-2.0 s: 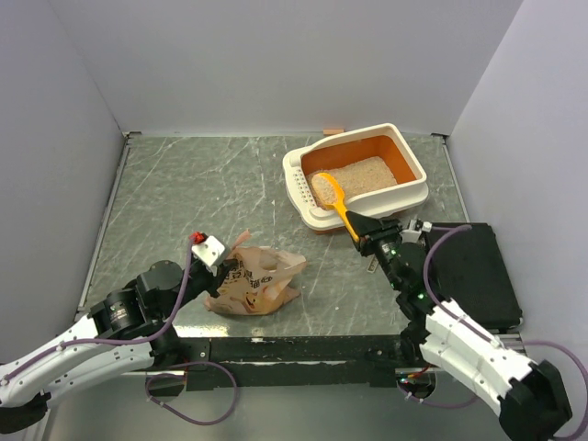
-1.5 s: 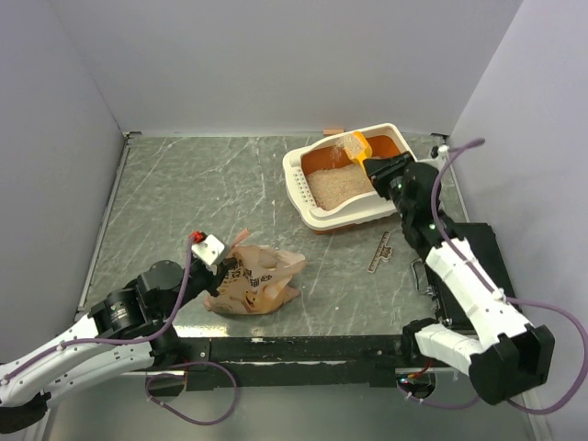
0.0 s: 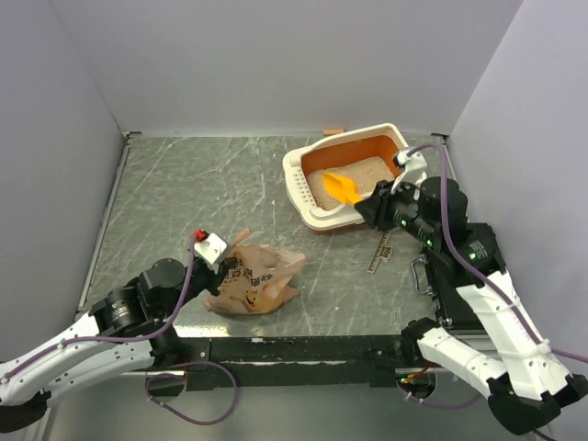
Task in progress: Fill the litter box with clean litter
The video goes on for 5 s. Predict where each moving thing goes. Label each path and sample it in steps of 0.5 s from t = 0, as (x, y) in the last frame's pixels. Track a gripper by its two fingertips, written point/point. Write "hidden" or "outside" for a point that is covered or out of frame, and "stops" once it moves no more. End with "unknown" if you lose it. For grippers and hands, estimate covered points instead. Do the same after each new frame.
orange plastic scoop: (348, 193) (305, 231) (305, 245) (312, 249) (307, 250) (306, 251) (308, 250) stops
cream and orange litter box: (356, 177) (356, 177) (356, 177) (356, 177) (354, 175) (349, 166) (347, 160) stops
tan printed litter bag: (255, 279) (256, 282) (256, 283) (256, 283) (256, 283) (256, 283) (257, 283) (257, 284) (256, 283) (256, 283) (271, 279)
robot's left gripper: (235, 257)/(235, 257) (240, 266)/(240, 267) (242, 267)/(242, 268) (242, 267)/(242, 267) (241, 267)/(242, 267) (242, 267)/(242, 267) (245, 268)/(245, 269) (242, 267)/(243, 268) (238, 268)/(238, 268) (239, 269)/(239, 270) (248, 263)/(249, 264)
robot's right gripper: (354, 204)/(361, 202) (309, 239)/(314, 237) (307, 249)/(321, 246) (335, 233)/(356, 231) (349, 238)/(370, 239) (344, 214)/(365, 215) (337, 200)/(359, 199) (311, 271)/(325, 251) (301, 282)/(308, 256) (287, 276)/(289, 261) (303, 262)/(303, 262)

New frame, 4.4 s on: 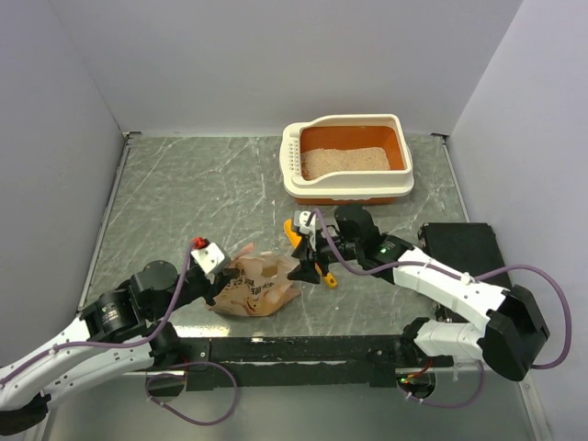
tan printed litter bag: (256, 283) (267, 281) (297, 271) (296, 275) (295, 277) (297, 277) (296, 280) (295, 277) (287, 276) (285, 280) (283, 288)
robot's left gripper: (239, 269)/(239, 270) (247, 264)/(247, 265) (276, 254)/(279, 259) (237, 240)/(259, 260) (233, 240)/(259, 261) (245, 231)/(265, 252) (266, 255)/(273, 273) (260, 255)/(260, 255) (251, 258)/(251, 258) (250, 257)/(250, 257) (245, 273)/(245, 273)
robot's right gripper: (287, 277)/(289, 260) (301, 264)/(301, 264) (332, 259)/(332, 259) (333, 262)/(333, 262) (335, 267)/(335, 267) (332, 271)/(332, 271) (332, 272)/(332, 272) (335, 271)/(335, 271) (330, 283)/(330, 283) (327, 288)/(327, 288) (327, 296)/(327, 296)

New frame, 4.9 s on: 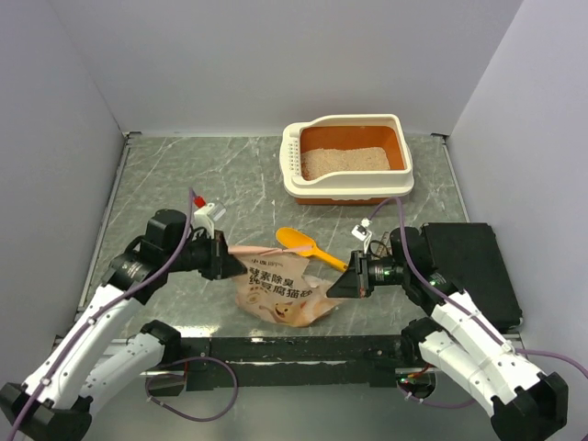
tan printed litter bag: (283, 286) (283, 301) (286, 307) (288, 311) (288, 311) (288, 311) (288, 311) (288, 311) (288, 311) (292, 311) (303, 304)
robot's left gripper: (245, 269)/(245, 269) (243, 296)/(243, 296) (243, 318)/(243, 318) (243, 326)/(243, 326) (243, 328)/(243, 328) (243, 325)/(243, 325) (244, 325)/(244, 325) (244, 325)/(244, 325) (244, 326)/(244, 326) (242, 320)/(243, 320) (232, 276)/(237, 284)
robot's right gripper: (327, 294)/(327, 294) (327, 308)/(327, 308) (332, 318)/(332, 318) (332, 314)/(336, 320) (313, 294)/(325, 278) (288, 312)/(297, 274) (282, 297)/(296, 256) (292, 331)/(294, 295) (292, 334)/(293, 301) (294, 319)/(294, 319) (311, 308)/(311, 308)

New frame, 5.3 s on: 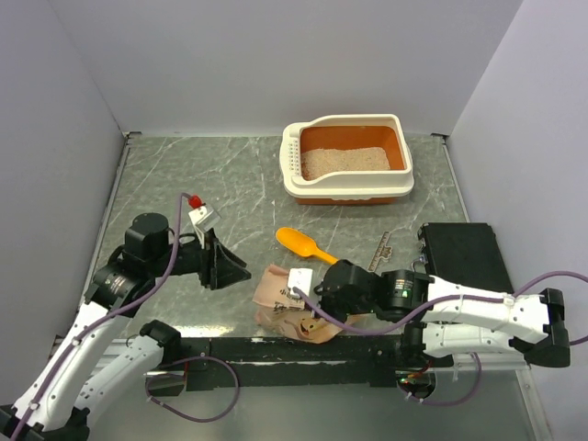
tan printed litter bag: (307, 305) (312, 307) (314, 308) (314, 310) (305, 308) (288, 302) (276, 299) (275, 299) (274, 299) (276, 296) (286, 294)
robot's left gripper: (245, 266)/(250, 275) (286, 296)/(290, 312) (286, 281)/(292, 300) (292, 299)/(294, 319) (294, 302)/(294, 302) (267, 284)/(267, 284) (263, 285)/(263, 285) (260, 287)/(260, 287) (260, 287)/(260, 287) (257, 287)/(257, 287) (266, 277)/(266, 277)
robot's right gripper: (313, 313)/(313, 313) (314, 306)/(314, 306) (314, 308)/(314, 308) (315, 311)/(315, 311) (314, 317)/(318, 304) (322, 290)/(331, 270) (314, 290)/(321, 266) (306, 287)/(310, 263) (304, 286)/(307, 265) (309, 279)/(309, 279) (326, 285)/(326, 285)

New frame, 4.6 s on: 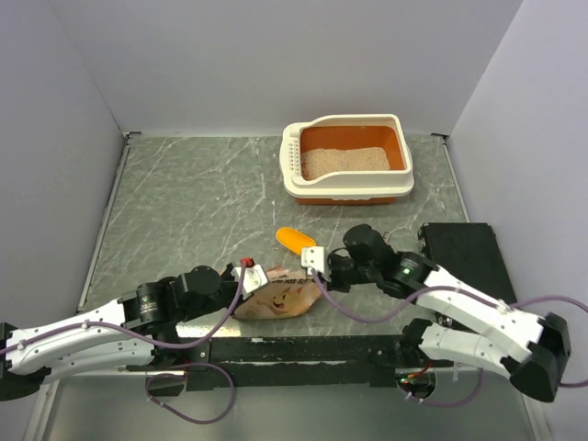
tan printed litter bag: (277, 294) (287, 294) stops
long metal bag clip: (380, 252) (380, 252) (380, 252) (380, 252) (380, 252) (380, 252) (380, 252) (378, 247) (391, 245) (371, 234) (340, 239)
robot's left gripper: (258, 283)/(258, 283) (265, 282)/(265, 282) (261, 279)/(261, 279) (261, 279)/(261, 279) (260, 281)/(260, 281) (260, 281)/(260, 281) (261, 281)/(261, 281) (262, 281)/(262, 281) (261, 277)/(263, 281) (271, 258)/(278, 273) (298, 258)/(303, 269)
robot's right gripper: (314, 280)/(314, 280) (325, 291)/(325, 291) (336, 280)/(342, 259) (376, 215)/(398, 215) (381, 250)/(397, 259) (384, 249)/(394, 256) (385, 249)/(393, 255) (386, 247)/(386, 247) (395, 243)/(395, 243) (376, 231)/(376, 231) (348, 235)/(348, 235)

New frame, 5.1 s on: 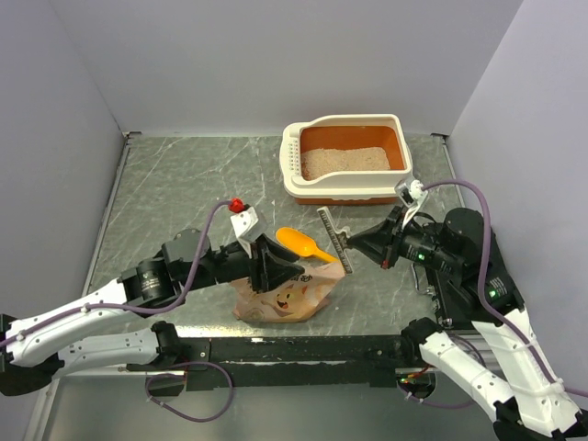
long metal bag clip: (336, 240) (323, 258) (318, 261) (318, 268) (311, 276) (306, 271) (299, 275) (299, 282) (299, 285) (300, 282) (314, 268)
robot's left gripper: (299, 259)/(304, 269) (309, 257)/(312, 270) (306, 252)/(310, 265) (301, 249)/(305, 262) (300, 248)/(304, 262) (299, 257)/(299, 257) (293, 261)/(293, 261) (294, 270)/(294, 270) (296, 273)/(296, 273) (292, 260)/(296, 286) (265, 250)/(278, 273)
robot's right gripper: (347, 238)/(347, 238) (336, 253)/(336, 253) (330, 259)/(330, 259) (331, 265)/(331, 265) (324, 272)/(324, 272) (318, 273)/(318, 268) (323, 284)/(326, 262) (313, 286)/(316, 259) (309, 295)/(308, 267) (311, 282)/(311, 282) (322, 268)/(322, 268)

